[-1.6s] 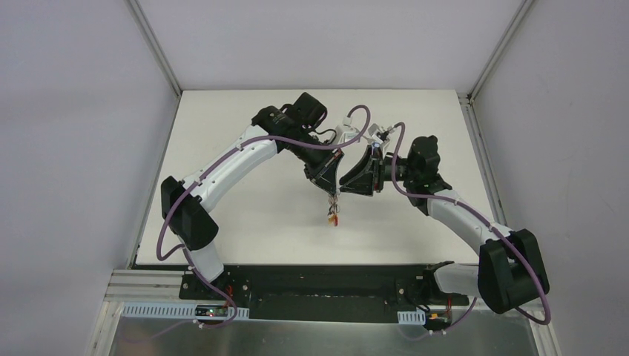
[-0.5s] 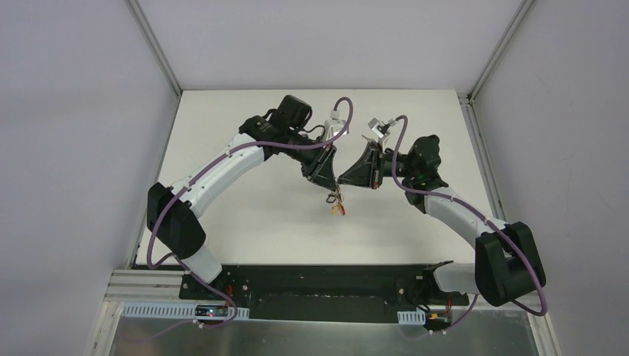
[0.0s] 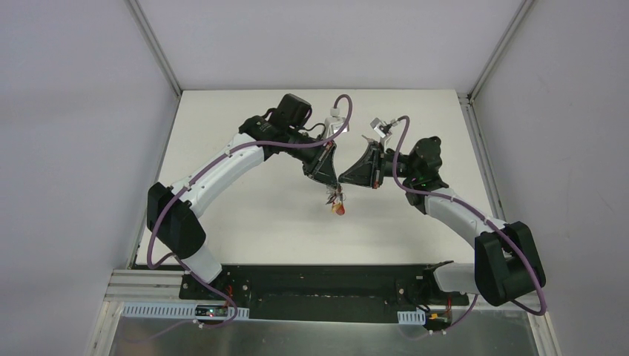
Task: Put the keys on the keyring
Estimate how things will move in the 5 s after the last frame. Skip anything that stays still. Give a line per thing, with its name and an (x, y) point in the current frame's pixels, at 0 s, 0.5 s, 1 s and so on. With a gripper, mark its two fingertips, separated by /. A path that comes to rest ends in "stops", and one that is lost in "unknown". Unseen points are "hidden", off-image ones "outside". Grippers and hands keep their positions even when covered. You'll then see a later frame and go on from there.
robot's right gripper: (338, 179)/(338, 179) (340, 182)/(339, 178) (337, 188)/(336, 183) (335, 189)/(335, 189) (338, 178)/(338, 178) (339, 176)/(339, 176) (339, 177)/(339, 177) (340, 184)/(339, 179) (336, 192)/(335, 190) stops

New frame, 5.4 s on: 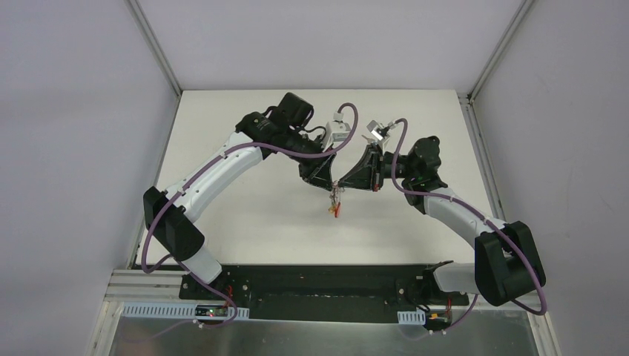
robot's left gripper: (333, 184)/(334, 187) (335, 184)/(335, 186) (335, 190)/(335, 190) (328, 190)/(329, 193) (334, 183)/(334, 193) (338, 193)/(338, 193) (335, 195)/(335, 195) (339, 199)/(339, 199) (335, 188)/(336, 193) (341, 183)/(342, 187) (341, 186)/(341, 186)

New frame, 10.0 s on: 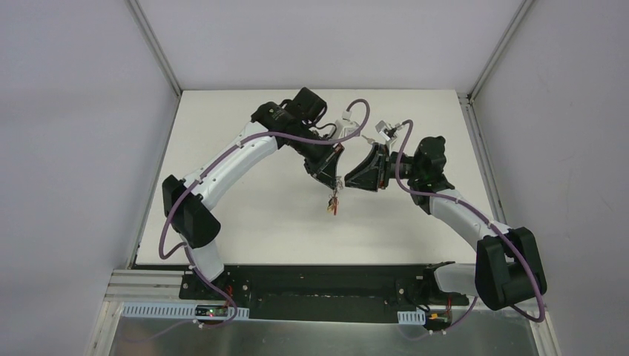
keyring with red and yellow tagged keys: (335, 196) (337, 204) (338, 210) (337, 208) (338, 208) (340, 206) (342, 204) stops
robot's right gripper: (345, 183)/(344, 179) (339, 190)/(338, 187) (338, 191)/(338, 189) (338, 191)/(337, 189) (338, 190)/(338, 190) (340, 185)/(340, 185) (339, 185)/(339, 185) (343, 176)/(343, 176) stops

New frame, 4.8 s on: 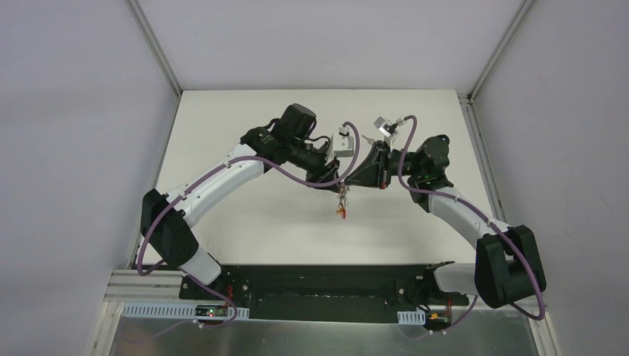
robot's right gripper: (345, 180)/(345, 180) (347, 179)/(347, 179) (348, 177)/(348, 177) (348, 177)/(348, 177) (348, 178)/(348, 178) (348, 178)/(348, 178) (348, 178)/(348, 178) (347, 180)/(347, 180) (346, 185)/(346, 185) (346, 189)/(346, 184) (344, 194)/(343, 189)

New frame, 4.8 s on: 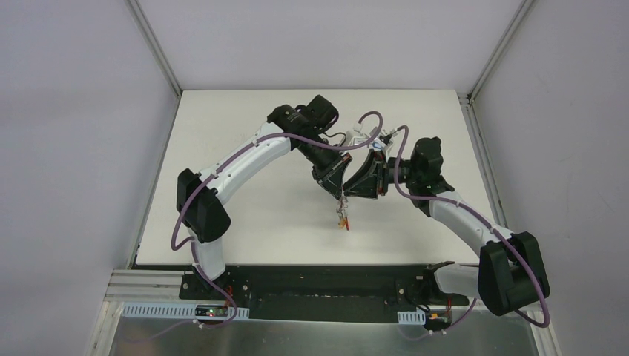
robot's left gripper: (342, 197)/(342, 197) (343, 197)/(343, 197) (342, 197)/(342, 197) (332, 180)/(334, 188) (337, 178)/(336, 191) (340, 188)/(339, 192) (341, 195)/(341, 195) (342, 194)/(343, 197) (340, 188)/(341, 194) stops

